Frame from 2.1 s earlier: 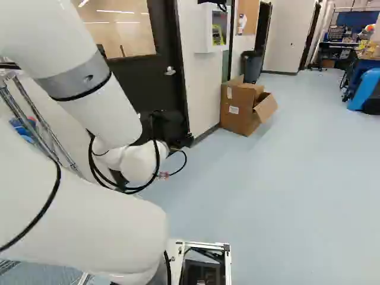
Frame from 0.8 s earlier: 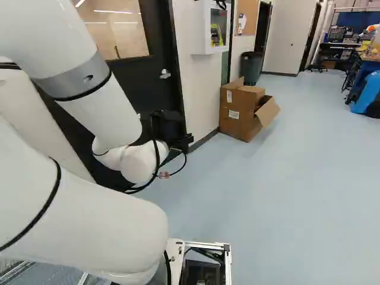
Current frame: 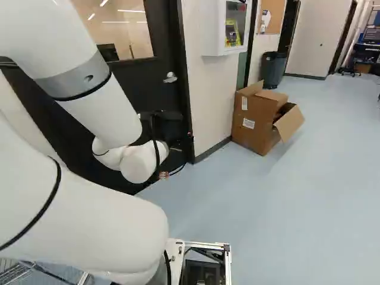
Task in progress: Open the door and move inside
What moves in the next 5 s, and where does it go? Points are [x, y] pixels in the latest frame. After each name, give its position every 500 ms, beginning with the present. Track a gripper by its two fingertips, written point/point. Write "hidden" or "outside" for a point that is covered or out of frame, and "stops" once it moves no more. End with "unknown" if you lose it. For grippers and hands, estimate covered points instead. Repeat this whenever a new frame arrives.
black door with window: [112, 88] [114, 91] [114, 95] [115, 99] stops
black robot gripper: [165, 132]/[191, 137] [165, 132]/[191, 137] [165, 132]/[191, 137] [165, 132]/[191, 137] [165, 130]/[191, 134] [166, 126]/[192, 129] [167, 117]/[192, 120] [168, 107]/[192, 110] [170, 98]/[192, 100] [172, 91]/[190, 91] [174, 87]/[187, 82]

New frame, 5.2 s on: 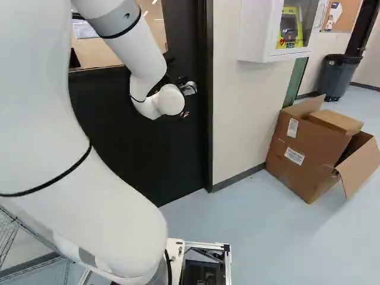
black robot gripper: [175, 86]/[186, 79] [177, 90]/[187, 84] [179, 94]/[187, 89] [180, 99]/[188, 94] [180, 104]/[188, 100] [180, 108]/[187, 105] [179, 110]/[186, 108] [177, 108]/[184, 104] [176, 104]/[184, 99] [177, 99]/[185, 93] [178, 95]/[187, 88]

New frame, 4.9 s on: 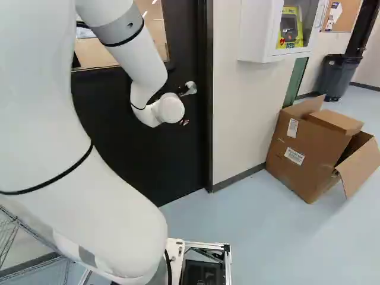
black door with window: [116, 100] [116, 100] [116, 100] [116, 100] [116, 100] [113, 99] [113, 99] [112, 98] [111, 98] [109, 97] [107, 97]
black robot gripper: [178, 95]/[186, 88] [179, 93]/[188, 87] [181, 92]/[189, 87] [183, 97]/[190, 92] [186, 100]/[192, 97] [187, 103]/[194, 101] [188, 103]/[194, 102] [187, 102]/[194, 101] [184, 101]/[191, 100] [182, 100]/[188, 99] [178, 99]/[185, 98]

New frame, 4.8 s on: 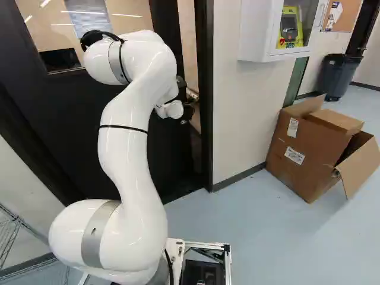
black robot gripper: [180, 99]/[186, 99] [176, 98]/[182, 97] [170, 97]/[176, 97] [166, 97]/[173, 97] [165, 97]/[172, 97] [164, 99]/[172, 98] [164, 100]/[171, 100] [163, 102]/[170, 102] [163, 104]/[170, 104] [163, 107]/[171, 107] [164, 112]/[171, 112]

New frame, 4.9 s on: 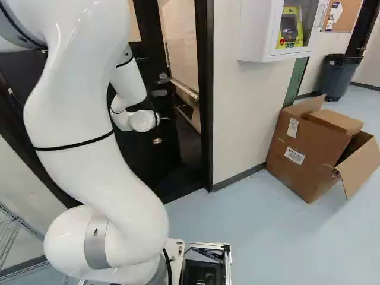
black door with window: [101, 94] [101, 94] [101, 94] [101, 94] [103, 94] [117, 93] [138, 92] [141, 94] [139, 96] [138, 98] [136, 99]
black robot gripper: [163, 110]/[171, 110] [165, 118]/[172, 118] [168, 124]/[175, 124] [171, 129]/[177, 130] [172, 132]/[178, 132] stops

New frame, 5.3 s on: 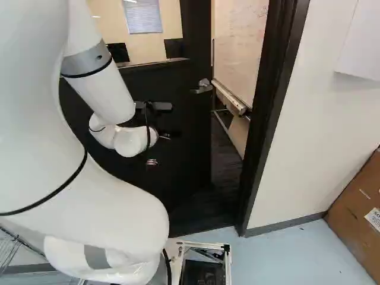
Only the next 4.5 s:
black door with window: [135, 100] [135, 100] [135, 100] [133, 100] [130, 98] [126, 98] [123, 97] [119, 96] [115, 96] [110, 95]
black robot gripper: [173, 132]/[180, 132] [173, 131]/[179, 131] [170, 128]/[176, 129] [166, 125]/[173, 126] [160, 120]/[167, 121] [154, 117]/[160, 118] [150, 116]/[156, 117] [146, 115]/[153, 116] [143, 114]/[150, 115] [140, 113]/[146, 113]

